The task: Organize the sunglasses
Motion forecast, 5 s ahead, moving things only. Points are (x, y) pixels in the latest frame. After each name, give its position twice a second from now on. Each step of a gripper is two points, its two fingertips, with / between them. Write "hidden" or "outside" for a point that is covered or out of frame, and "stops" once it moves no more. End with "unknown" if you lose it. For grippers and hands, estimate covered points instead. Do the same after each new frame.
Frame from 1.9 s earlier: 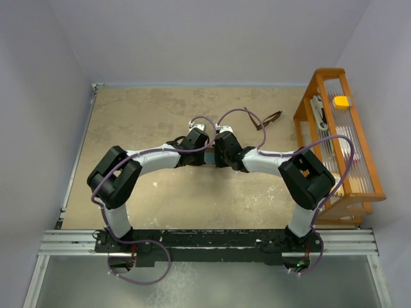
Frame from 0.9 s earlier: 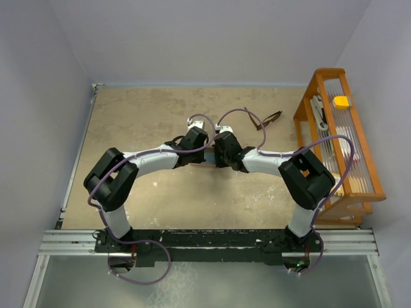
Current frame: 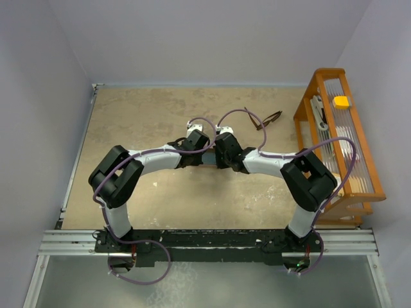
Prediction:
robot's left gripper: (195, 161)/(196, 161) (195, 161)/(196, 161) (195, 163)/(195, 163) (196, 164)/(196, 164) (196, 165)/(197, 165) (197, 165)/(198, 165) (196, 165)/(197, 166) (196, 163)/(196, 163) (195, 155)/(196, 155) (189, 144)/(190, 144) (192, 152)/(192, 152)
robot's right gripper: (220, 162)/(220, 162) (223, 163)/(223, 163) (223, 160)/(224, 160) (219, 160)/(219, 160) (213, 166)/(213, 166) (211, 163)/(211, 163) (209, 162)/(209, 162) (210, 164)/(210, 164) stops

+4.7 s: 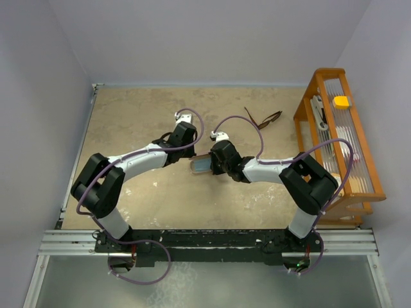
robot's left gripper: (190, 151)/(191, 151) (193, 156)/(193, 156) (196, 158)/(197, 158) (198, 161)/(198, 161) stops
robot's right gripper: (211, 167)/(211, 167) (211, 167)/(211, 167) (212, 167)/(212, 167) (212, 166)/(212, 166) (213, 158)/(213, 158) (234, 142)/(235, 142) (241, 126)/(242, 126) (243, 120)/(245, 120) (252, 110)/(255, 110) (249, 117)/(252, 117) (248, 119)/(250, 119)

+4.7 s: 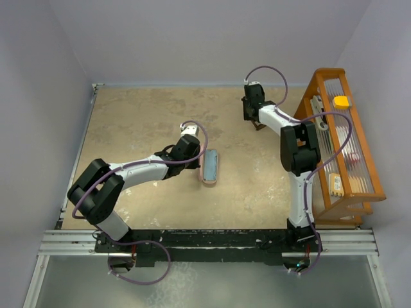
brown sunglasses: (264, 120) (263, 124) (259, 129) (247, 141) (244, 152) (244, 154) (243, 154) (244, 161) (244, 167) (241, 166) (240, 166)
robot's left gripper: (197, 161)/(197, 161) (197, 162)/(197, 162) (197, 162)/(197, 162) (197, 162)/(198, 162) (197, 162)/(198, 162) (192, 162)/(193, 162) (184, 163)/(185, 164) (181, 155)/(182, 155) (200, 154)/(201, 154) (202, 153)/(203, 153) (210, 153)/(211, 153)
robot's right gripper: (249, 117)/(252, 117) (249, 119)/(249, 119) (248, 121)/(248, 121) (233, 136)/(233, 136) (231, 145)/(231, 145) (230, 148)/(230, 148) (230, 148)/(230, 148) (230, 155)/(230, 155) (229, 161)/(230, 161) (228, 161)/(230, 161) (236, 158)/(236, 158)

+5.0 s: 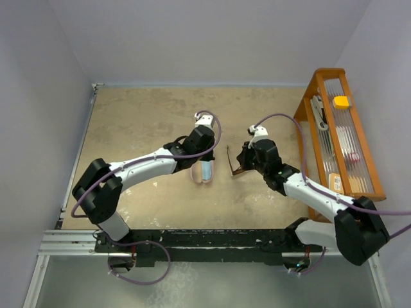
brown sunglasses: (240, 166) (240, 166) (240, 166) (240, 166) (240, 166) (238, 166) (237, 167) (235, 166) stops
robot's left gripper: (212, 152)/(213, 153) (223, 154)/(224, 155) (225, 153)/(227, 153) (225, 153)/(228, 153) (227, 153)/(229, 153) (226, 154)/(228, 154) (227, 154)/(228, 154) (227, 156)/(228, 156) (227, 156)/(228, 156) (226, 159)/(227, 159) (224, 158)/(225, 158)
robot's right gripper: (237, 157)/(237, 157) (251, 162)/(251, 162) (256, 164)/(256, 164) (257, 168)/(257, 168) (257, 170)/(257, 170) (256, 172)/(256, 172) (255, 171)/(255, 171) (250, 164)/(250, 164) (246, 159)/(246, 159) (245, 160)/(245, 160) (246, 164)/(246, 164)

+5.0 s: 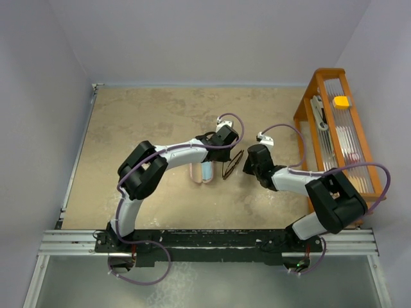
robot's left gripper: (225, 158)/(225, 158) (225, 159)/(226, 159) (226, 160)/(226, 160) (225, 159)/(228, 159) (225, 153)/(228, 153) (207, 141)/(208, 141) (198, 148)/(199, 148) (195, 147)/(197, 147) (192, 146)/(194, 145) stops
robot's right gripper: (246, 164)/(246, 164) (240, 162)/(240, 162) (235, 158)/(235, 158) (237, 160)/(237, 160) (239, 162)/(239, 162) (243, 158)/(243, 158) (233, 152)/(233, 152) (235, 162)/(235, 162) (238, 166)/(238, 166) (235, 164)/(238, 164) (231, 166)/(234, 167)

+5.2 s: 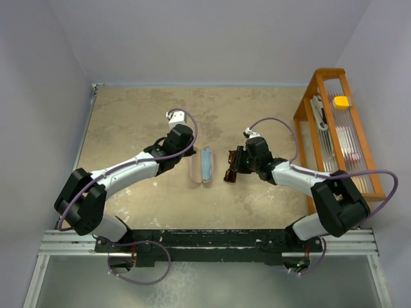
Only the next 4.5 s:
brown sunglasses: (232, 166) (231, 165) (230, 165) (230, 164) (230, 163) (230, 161) (231, 159) (231, 157) (228, 155) (223, 151)
robot's left gripper: (189, 145)/(192, 145) (191, 145)/(193, 145) (191, 145)/(193, 145) (191, 145)/(194, 145) (192, 145)/(194, 145) (192, 145)/(194, 144) (192, 145)/(194, 145) (178, 157)/(180, 157) (183, 164)/(184, 163) (188, 161)/(189, 161)
robot's right gripper: (231, 166)/(234, 167) (230, 166)/(233, 167) (227, 164)/(231, 164) (227, 162)/(232, 163) (227, 160)/(232, 161) (229, 160)/(230, 160) (229, 158)/(229, 158) (229, 154)/(229, 154) (226, 155)/(226, 155) (218, 150)/(218, 150)

